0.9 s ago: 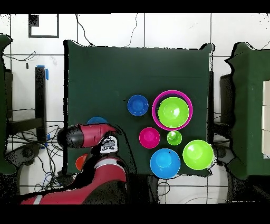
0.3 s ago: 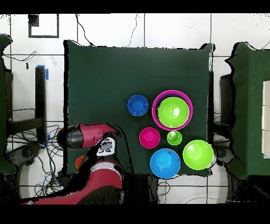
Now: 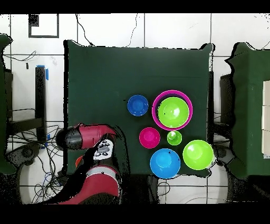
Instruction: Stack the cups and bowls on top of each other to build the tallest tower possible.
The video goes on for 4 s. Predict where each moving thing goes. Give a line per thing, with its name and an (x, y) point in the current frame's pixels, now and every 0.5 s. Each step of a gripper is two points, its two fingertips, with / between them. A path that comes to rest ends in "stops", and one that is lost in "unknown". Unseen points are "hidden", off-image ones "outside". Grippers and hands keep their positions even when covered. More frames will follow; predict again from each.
light blue bowl: hidden hidden hidden hidden hidden (91, 160) (97, 161) (106, 167) (120, 174)
gripper: (93, 130)/(93, 130) (95, 126)/(95, 126) (91, 127)/(91, 127) (83, 134)/(83, 134) (82, 144)/(82, 144) (83, 150)/(83, 150) (89, 152)/(89, 152) (94, 157)/(94, 157) (106, 166)/(106, 166)

